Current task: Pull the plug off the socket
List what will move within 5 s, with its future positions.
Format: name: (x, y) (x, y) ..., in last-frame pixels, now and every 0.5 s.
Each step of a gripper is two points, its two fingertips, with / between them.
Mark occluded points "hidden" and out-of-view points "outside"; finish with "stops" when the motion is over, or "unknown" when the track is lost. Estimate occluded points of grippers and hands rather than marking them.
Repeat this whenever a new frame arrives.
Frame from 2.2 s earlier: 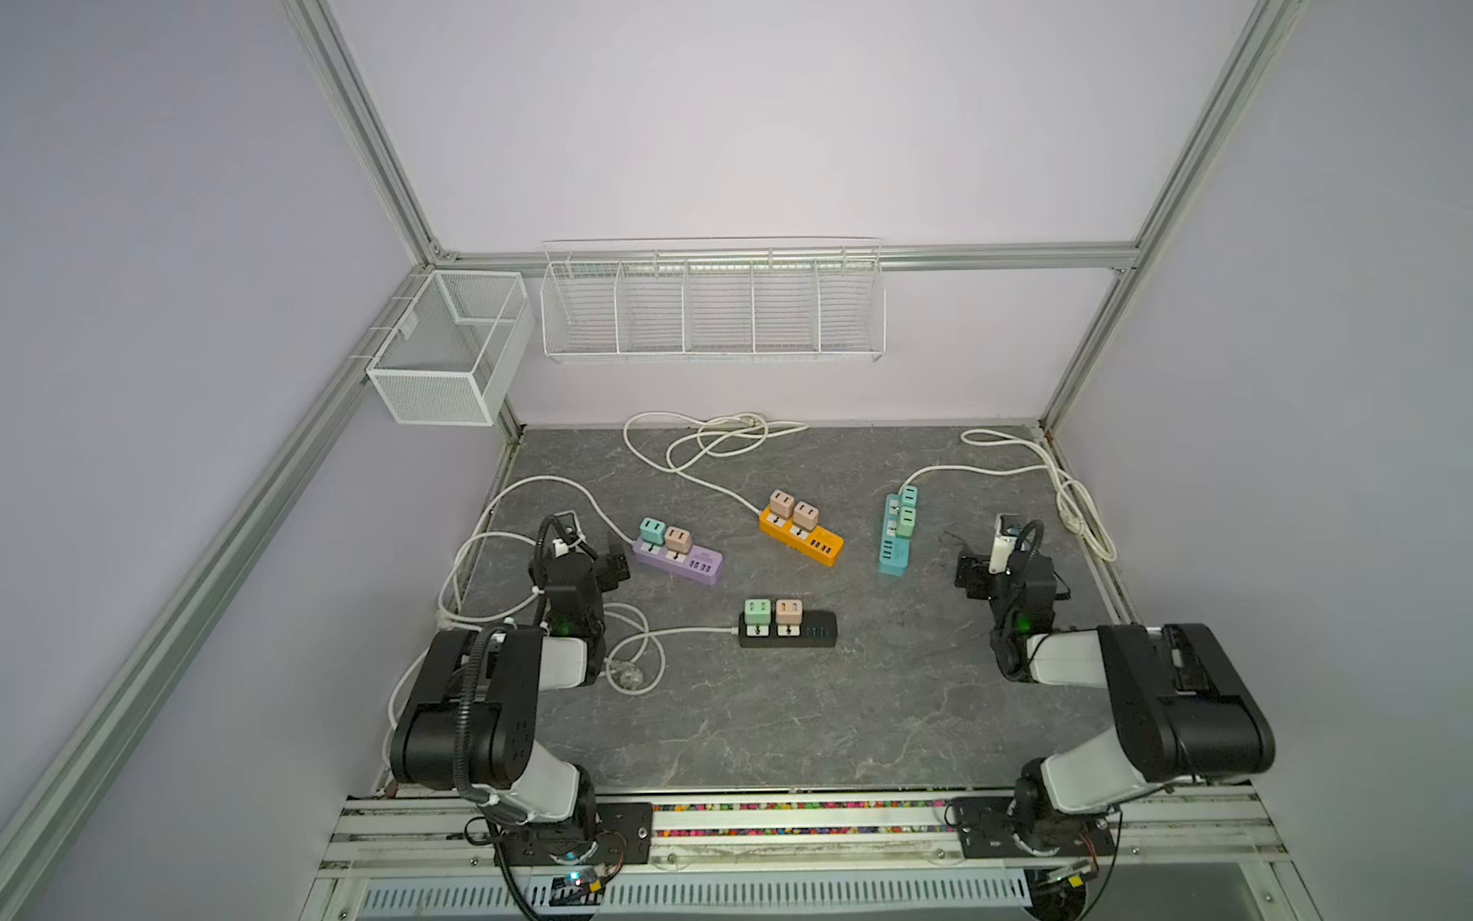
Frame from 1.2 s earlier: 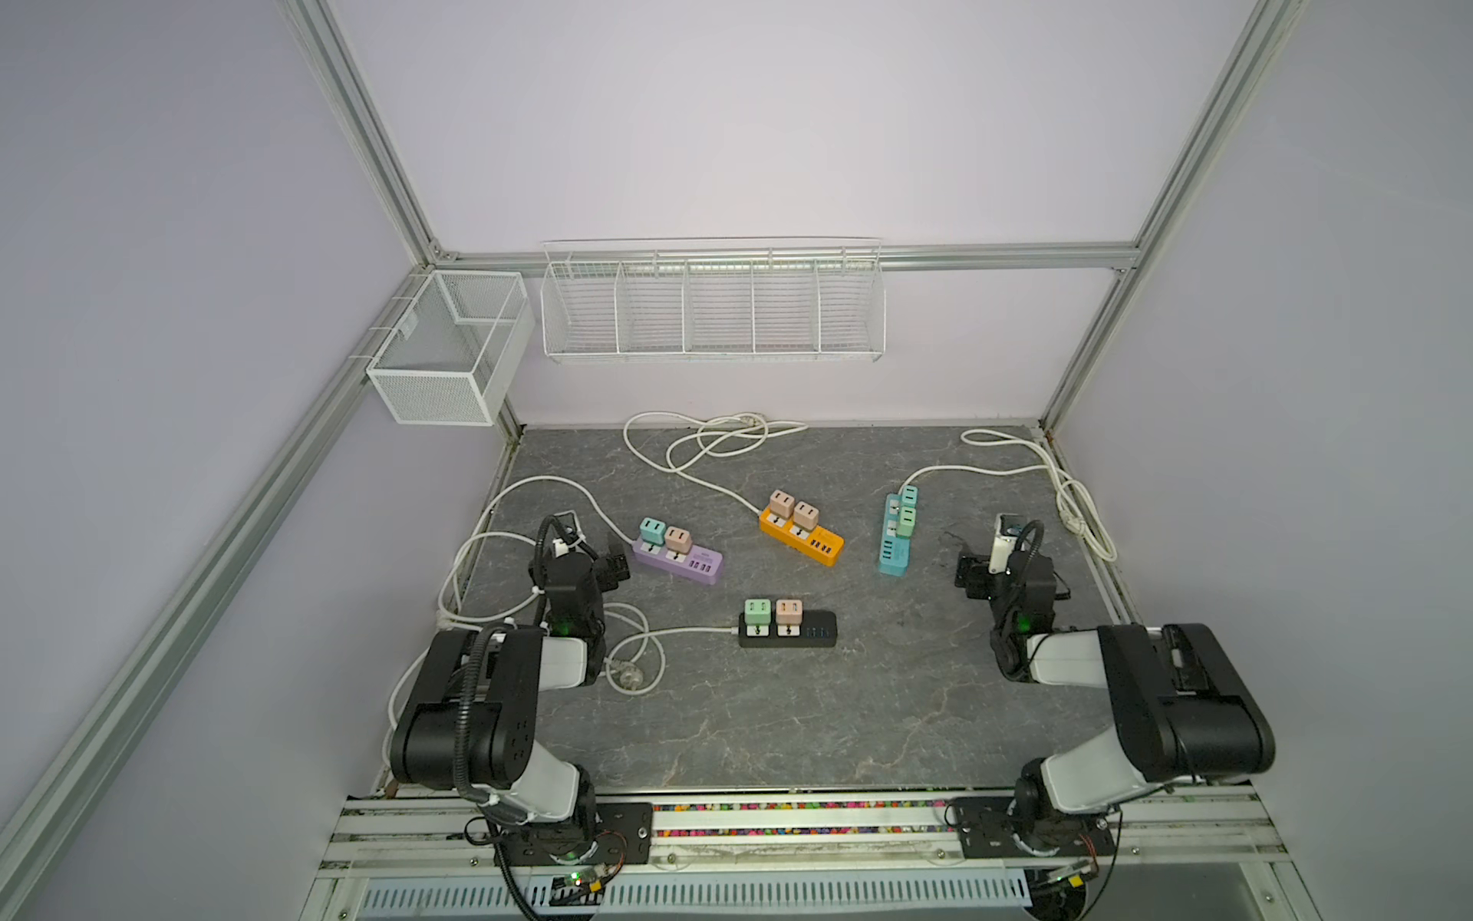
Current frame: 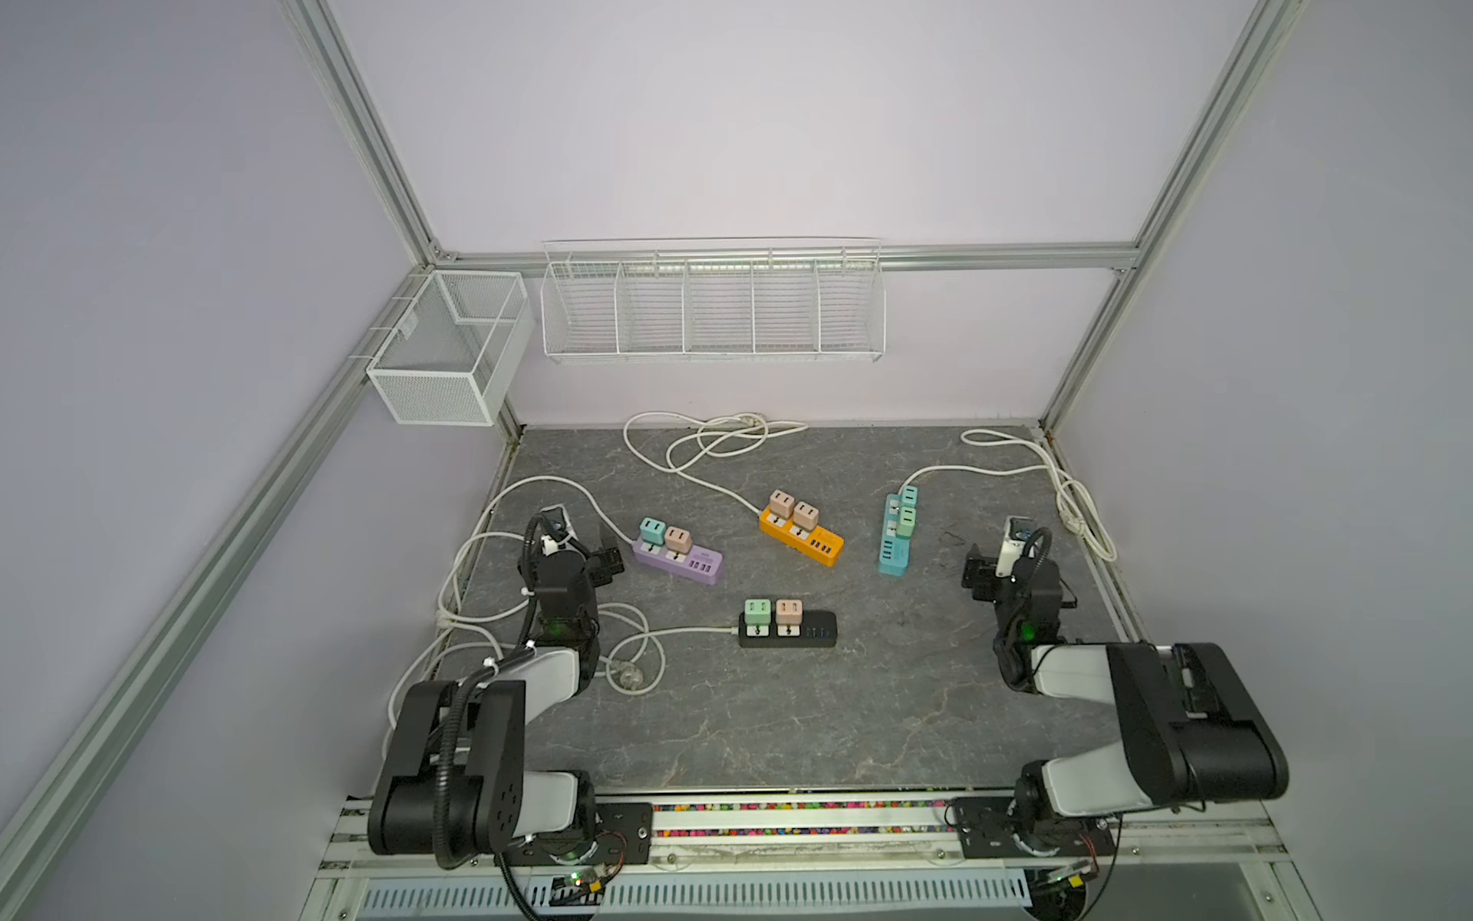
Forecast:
purple power strip: (677, 560) (677, 560) (677, 560) (677, 560) (677, 560) (677, 560) (677, 560) (677, 560) (677, 560) (680, 560) (711, 566)
teal cube plug: (651, 530) (651, 530) (651, 530) (651, 530) (651, 530) (651, 530) (651, 530) (651, 530) (651, 530) (657, 528) (689, 534)
pink cube plug: (677, 539) (677, 539) (677, 539) (677, 539) (677, 539) (677, 539) (677, 539) (677, 539) (677, 539) (680, 541) (712, 548)
left gripper: (605, 546)/(621, 564) (603, 532)/(621, 550) (610, 530)/(630, 554) (631, 542)/(650, 566) (654, 553)/(671, 576) (663, 546)/(680, 570) (662, 538)/(683, 563) stops
right gripper: (962, 583)/(969, 557) (978, 539)/(992, 509) (939, 555)/(941, 524) (872, 574)/(862, 545) (799, 587)/(779, 561) (751, 588)/(728, 565) (733, 589)/(710, 566) (717, 587)/(696, 566) (716, 587)/(695, 568) (720, 587)/(701, 571) (750, 596)/(733, 578)

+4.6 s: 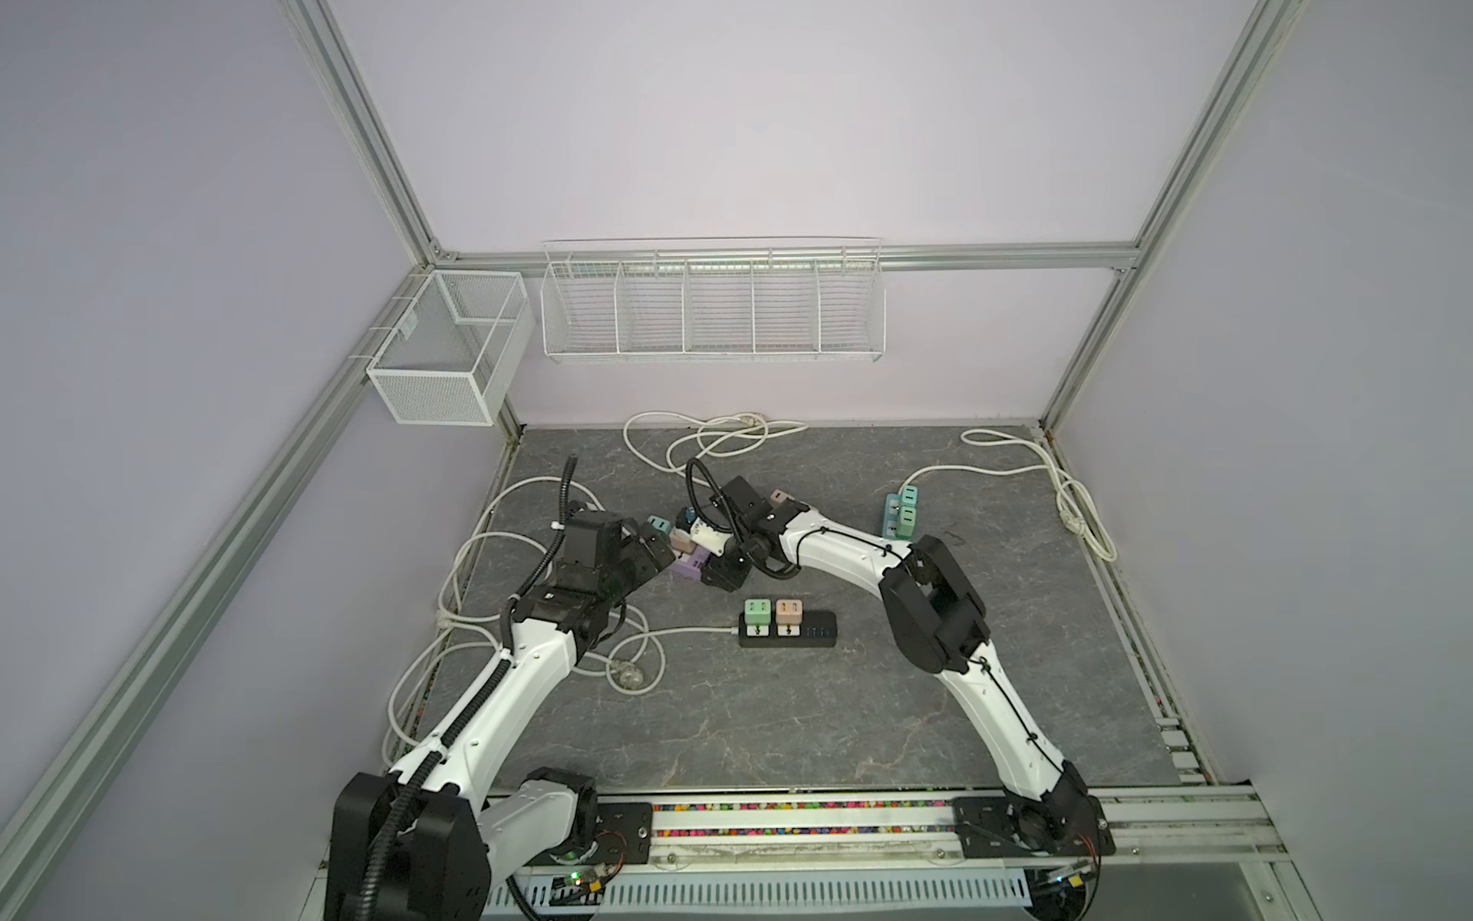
purple power strip: (681, 560) (718, 568) (745, 567) (764, 572) (755, 581) stops
teal cube plug: (658, 527) (697, 536) (725, 533) (745, 537) (737, 546) (734, 548) (734, 548) (734, 548) hidden hidden hidden
pink cube plug: (681, 541) (720, 550) (747, 549) (766, 553) (760, 562) stops
left gripper: (651, 532)/(674, 557) (656, 530)/(677, 557) (662, 533)/(682, 559) (667, 536)/(685, 561) (669, 535)/(688, 560) (671, 533)/(691, 558) (677, 534)/(696, 558) (685, 537)/(703, 559) (693, 541)/(709, 562) (700, 547)/(715, 566) (706, 550)/(718, 570)
right gripper: (720, 587)/(702, 571) (757, 598)/(741, 580) (784, 599)/(766, 580) (803, 604)/(784, 585) (795, 613)/(776, 595) (792, 615)/(773, 596) (783, 604)/(764, 584) (767, 586)/(747, 564) (748, 569)/(727, 548) stops

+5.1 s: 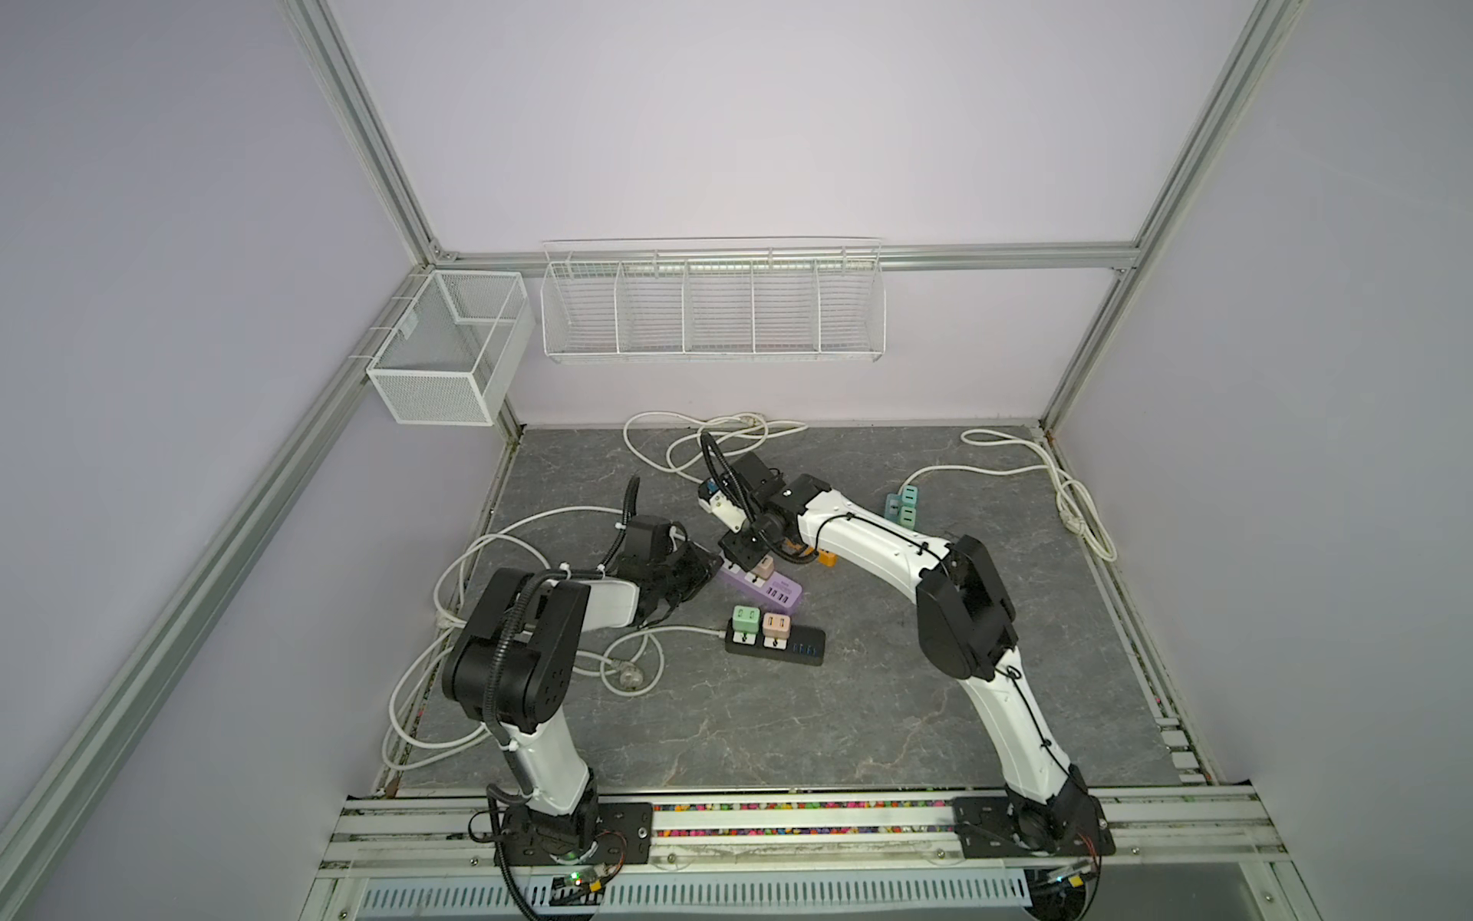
left gripper: (707, 550)/(718, 571) (708, 550)/(718, 571) (711, 553)/(718, 573) (713, 553)/(718, 573) (715, 555)/(718, 575) (718, 557)/(718, 576) (718, 557)/(718, 576) (716, 557)/(720, 576) (701, 554)/(707, 572) (674, 568)/(681, 588) (660, 586)/(667, 605)
right gripper: (741, 566)/(723, 548) (741, 565)/(723, 548) (741, 564)/(723, 548) (741, 564)/(723, 548) (741, 564)/(725, 548) (743, 564)/(727, 550) (743, 562)/(727, 548) (751, 540)/(735, 526) (754, 542)/(738, 528) (728, 557)/(712, 543) (698, 584)/(682, 570)

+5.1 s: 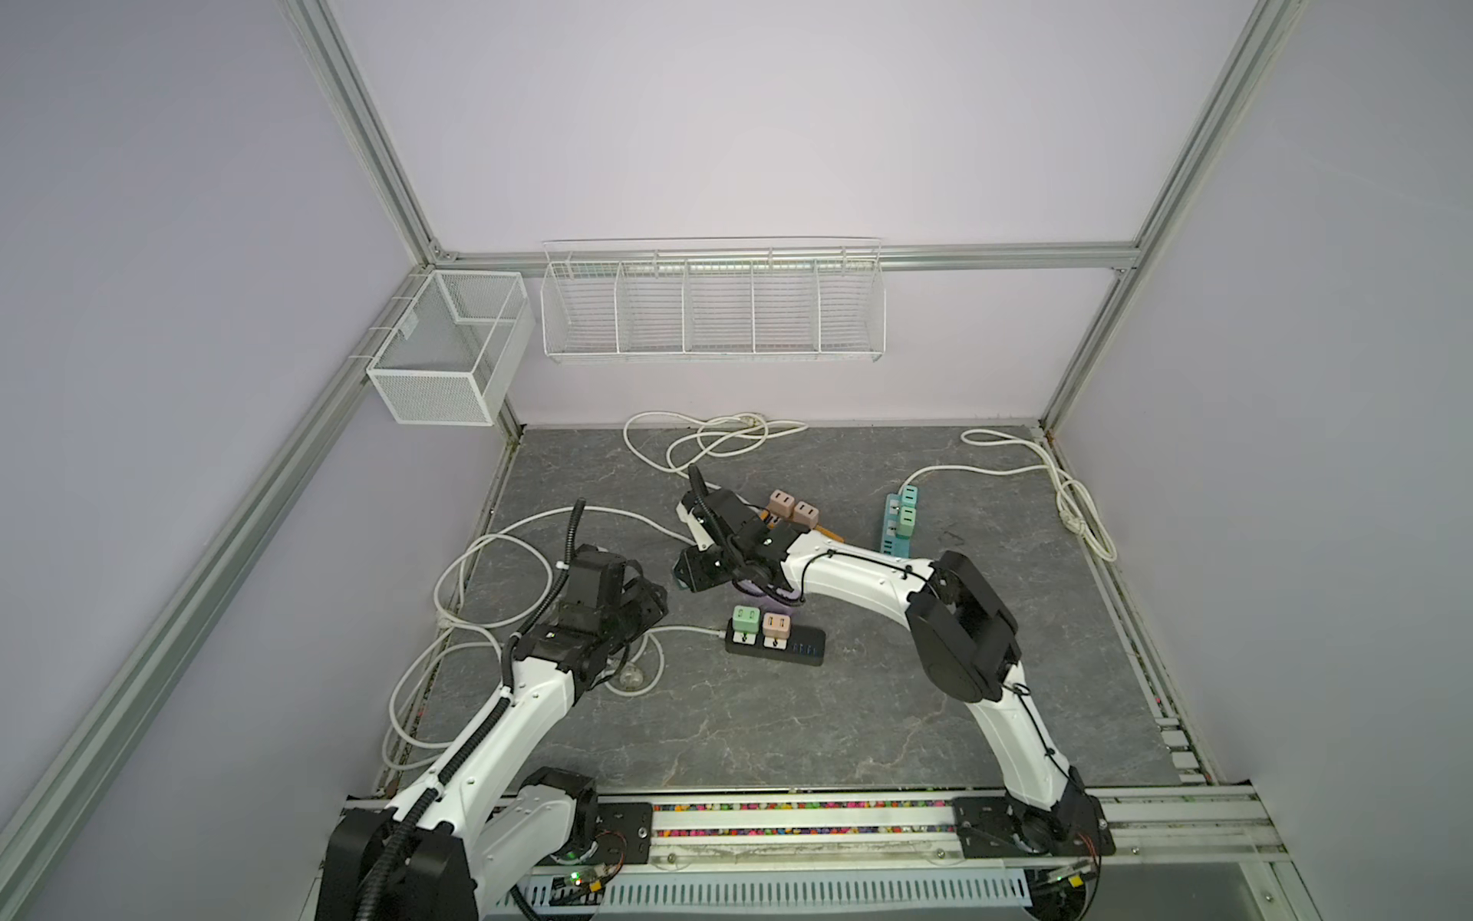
left gripper: (658, 589)/(665, 608) (658, 592)/(663, 612) (658, 592)/(663, 612) (658, 592)/(663, 612) (658, 586)/(666, 608) (670, 566)/(679, 587) (697, 560)/(709, 580) (723, 560)/(732, 580) stops
right gripper: (693, 589)/(677, 576) (681, 599)/(665, 585) (677, 596)/(660, 583) (677, 599)/(660, 583) (684, 596)/(664, 573) (711, 562)/(691, 536) (766, 573)/(746, 548) (780, 580)/(757, 557) (774, 579)/(752, 557) stops

